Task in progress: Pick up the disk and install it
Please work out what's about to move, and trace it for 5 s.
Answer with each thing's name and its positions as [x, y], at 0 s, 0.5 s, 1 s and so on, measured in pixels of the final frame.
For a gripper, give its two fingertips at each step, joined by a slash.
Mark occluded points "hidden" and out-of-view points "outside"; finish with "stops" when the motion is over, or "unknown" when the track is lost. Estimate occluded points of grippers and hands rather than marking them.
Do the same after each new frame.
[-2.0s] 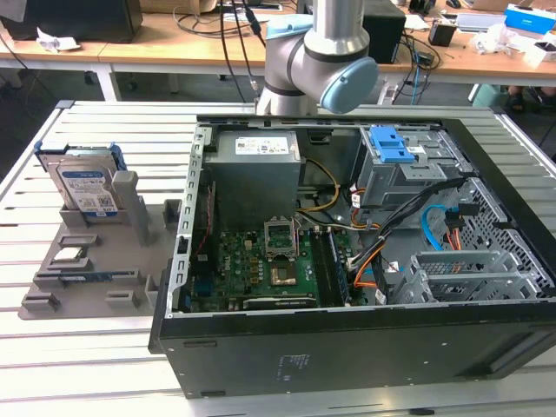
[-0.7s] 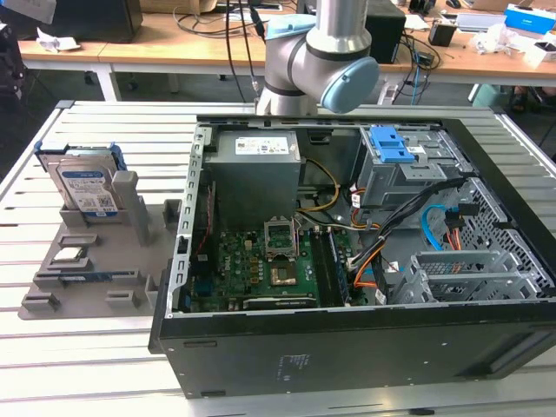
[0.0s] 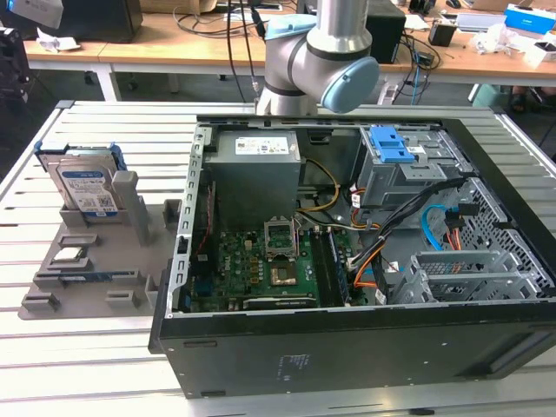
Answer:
black two-finger gripper: [3, 142]/[24, 118] [5, 145]/[27, 121] [9, 150]/[30, 125] [13, 156]/[34, 131] [19, 159]/[39, 134] [26, 158]/[45, 134] [32, 155]/[51, 132] [41, 154]/[59, 132] [49, 157]/[66, 136] [56, 163]/[72, 143] [62, 170]/[76, 151]

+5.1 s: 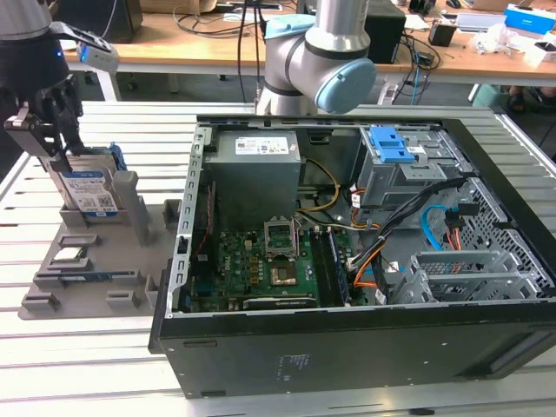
black two-finger gripper: [63, 171]/[77, 153] [66, 177]/[80, 158] [68, 180]/[83, 161] [70, 182]/[84, 162] [72, 182]/[86, 163] [73, 182]/[86, 163] [74, 182]/[87, 163] [75, 182]/[88, 163] [76, 180]/[85, 167] stops

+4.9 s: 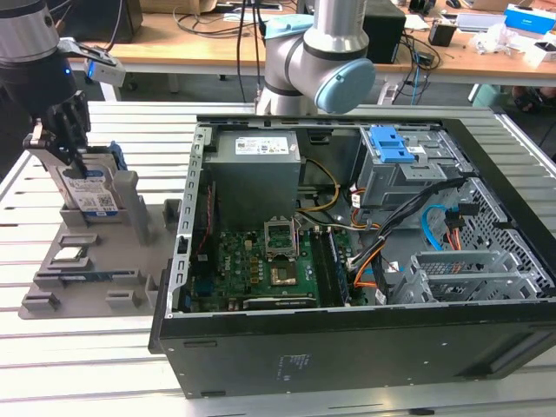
hard disk in blue caddy: [89, 183] [89, 183] [88, 182] [85, 177] [83, 173] [81, 169] [79, 165] [78, 161] [75, 155] [73, 150] [71, 147]
black two-finger gripper: [77, 178]/[83, 170] [77, 178]/[83, 170] [76, 176]/[82, 168] [74, 171]/[80, 163] [71, 166]/[77, 159] [69, 162]/[75, 154] [67, 158]/[73, 150] [65, 154]/[71, 147] [61, 148]/[67, 140] [58, 142]/[64, 134] [57, 138]/[63, 130]

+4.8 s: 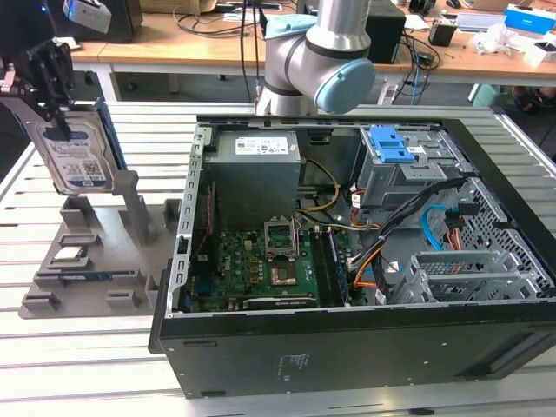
hard disk in blue caddy: [72, 149] [70, 144] [69, 140] [67, 136] [65, 132] [64, 127] [62, 122] [59, 117] [57, 109] [53, 100] [50, 90]
black two-finger gripper: [57, 140]/[63, 132] [55, 135]/[62, 127] [53, 130]/[60, 122] [51, 126]/[57, 118] [49, 121]/[55, 113] [47, 116]/[53, 108] [44, 110]/[50, 103] [41, 104]/[47, 96] [36, 95]/[43, 88] [31, 85]/[39, 78] [26, 74]/[34, 67]

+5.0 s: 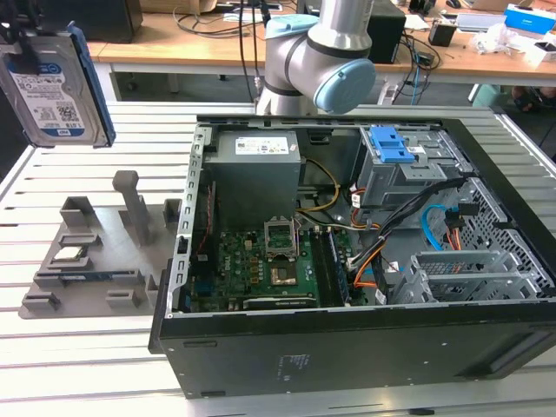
hard disk in blue caddy: [50, 90] [45, 77] [40, 64] [35, 51] [30, 40] [27, 30] [25, 26] [32, 26] [50, 26] [67, 26] [83, 26]
black two-finger gripper: [26, 74]/[34, 67] [20, 59]/[28, 52] [14, 44]/[22, 38] [7, 29]/[16, 23] [2, 16]/[10, 10] outside outside outside outside [50, 1]/[56, 0] [60, 1]/[66, 0]

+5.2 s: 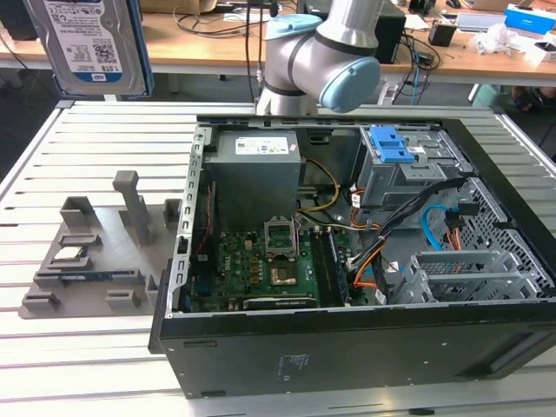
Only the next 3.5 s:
hard disk in blue caddy: [89, 26] [105, 26] [122, 26] [140, 26] [159, 26] [177, 26] [195, 26] [215, 26]
black two-finger gripper: [67, 2]/[73, 0] [84, 2]/[90, 0] [102, 3]/[108, 0] [122, 3]/[126, 0] [143, 4]/[147, 0] [163, 5]/[166, 0] [182, 5]/[185, 0] [203, 6]/[205, 0]

